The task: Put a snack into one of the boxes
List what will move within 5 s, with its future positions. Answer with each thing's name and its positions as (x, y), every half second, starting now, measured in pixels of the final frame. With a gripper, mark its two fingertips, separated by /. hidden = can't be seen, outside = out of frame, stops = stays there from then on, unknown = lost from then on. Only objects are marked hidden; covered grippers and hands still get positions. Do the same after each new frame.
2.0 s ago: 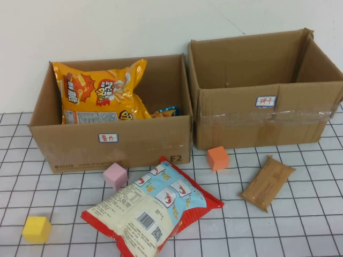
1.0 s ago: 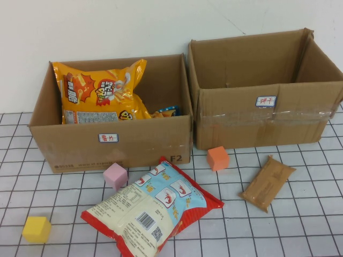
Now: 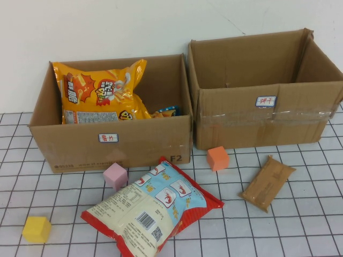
red and blue shrimp chip bag: (152, 208) (152, 208) (152, 208) (153, 208) (161, 209) (178, 203) (161, 104) (145, 58) (140, 71) (137, 89) (133, 100)
robot's left gripper: outside (39, 238)/(40, 238) (73, 227)/(92, 196) (103, 213)/(122, 185) (144, 212)/(156, 191) (165, 200)/(169, 192) (162, 75)/(167, 69) (138, 38)/(146, 35) (110, 34)/(129, 33) (163, 11)/(163, 11) (170, 68)/(170, 68)

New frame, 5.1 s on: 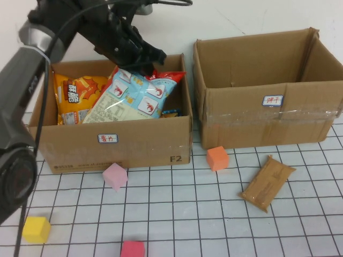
brown biscuit packet: (267, 183) (267, 183) (267, 183) (267, 183) (268, 183) (270, 183) (272, 183) (275, 184) (279, 187) (283, 189) (280, 149)
robot's left gripper: (167, 65)/(167, 65) outside (69, 56)/(69, 56) (47, 162)/(47, 162) (42, 178)/(42, 178) (51, 187)/(51, 187) (51, 194)/(51, 194) (53, 195)/(53, 195) (54, 197)/(54, 198) (54, 198)/(54, 198) (59, 198)/(59, 198)
robot's right gripper: outside outside (331, 187)/(331, 187) (272, 182)/(273, 182) (282, 190)/(301, 184) (253, 161)/(285, 168) (239, 166)/(270, 165) (266, 186)/(298, 176) (263, 184)/(293, 175) (271, 190)/(292, 182) (277, 174)/(298, 163)

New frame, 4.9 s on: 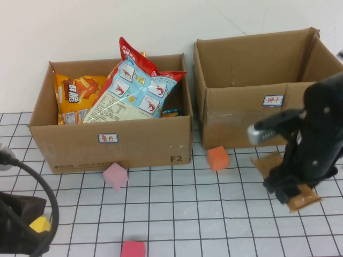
brown biscuit packet: (286, 180) (259, 24) hidden hidden hidden hidden hidden hidden hidden hidden hidden
robot's left gripper: (57, 198)/(57, 198) (60, 192)/(60, 192) (57, 187)/(57, 187) outside outside outside outside outside outside stops
robot's right gripper: (279, 186)/(300, 175) (253, 42)/(278, 28) (254, 58)/(280, 50) outside outside outside outside outside outside outside outside

